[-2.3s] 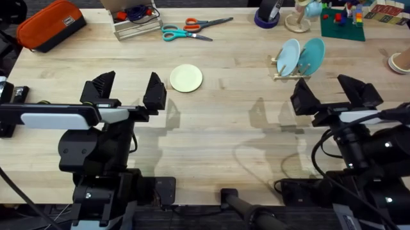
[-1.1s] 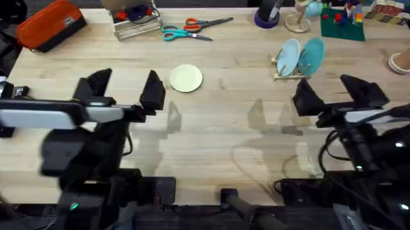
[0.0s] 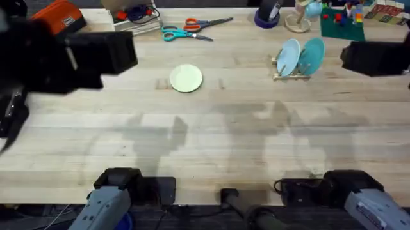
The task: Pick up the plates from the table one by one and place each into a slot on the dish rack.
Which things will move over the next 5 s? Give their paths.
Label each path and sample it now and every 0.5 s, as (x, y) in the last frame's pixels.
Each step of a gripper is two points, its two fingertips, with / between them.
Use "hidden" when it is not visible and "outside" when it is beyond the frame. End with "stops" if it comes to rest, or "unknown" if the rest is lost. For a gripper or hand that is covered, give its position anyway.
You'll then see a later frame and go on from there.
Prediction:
robot's left gripper: (67, 40)/(124, 41) (111, 50)/(153, 48) (116, 55)/(156, 52) (117, 57)/(157, 54) (136, 55)/(136, 55) (142, 54)/(142, 54) (155, 48)/(155, 48) (168, 49)/(168, 49) (169, 56)/(169, 56) (174, 69)/(174, 69) (178, 77)/(178, 77)
robot's right gripper: (348, 52)/(399, 50) (327, 58)/(370, 57) (326, 57)/(370, 56) stops

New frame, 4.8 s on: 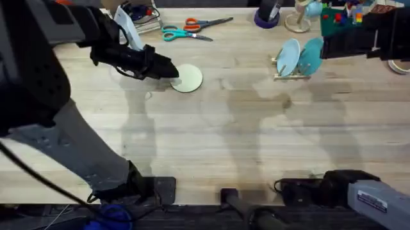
robot's right gripper: (326, 55)/(370, 54) (326, 54)/(370, 54) (326, 54)/(370, 54) (303, 51)/(337, 58) (262, 49)/(288, 58) (227, 49)/(251, 55) (199, 57)/(222, 64) (184, 65)/(206, 73) (179, 62)/(201, 73) (178, 68)/(192, 74) (186, 70)/(186, 70)

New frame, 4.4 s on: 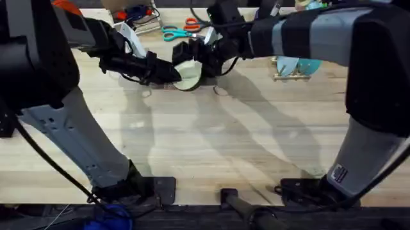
pale yellow plate: (186, 74) (185, 74) (183, 74) (193, 85) (225, 70) (267, 51) (308, 40) (346, 37) (354, 37) (336, 38) (326, 39)
robot's left gripper: (179, 77)/(179, 77) (177, 75)/(177, 75) (177, 78)/(177, 78) (158, 74)/(158, 74) (142, 74)/(142, 74) (125, 84)/(127, 84) (105, 87)/(145, 87) stops
robot's right gripper: (176, 64)/(195, 73) (186, 70)/(187, 70) (185, 73)/(185, 73) (195, 82)/(195, 82) (226, 67)/(227, 67) (274, 42)/(274, 42) (314, 37)/(315, 36) (354, 34)/(354, 34) (367, 37)/(367, 37) (341, 33)/(341, 33) (331, 33)/(331, 33)

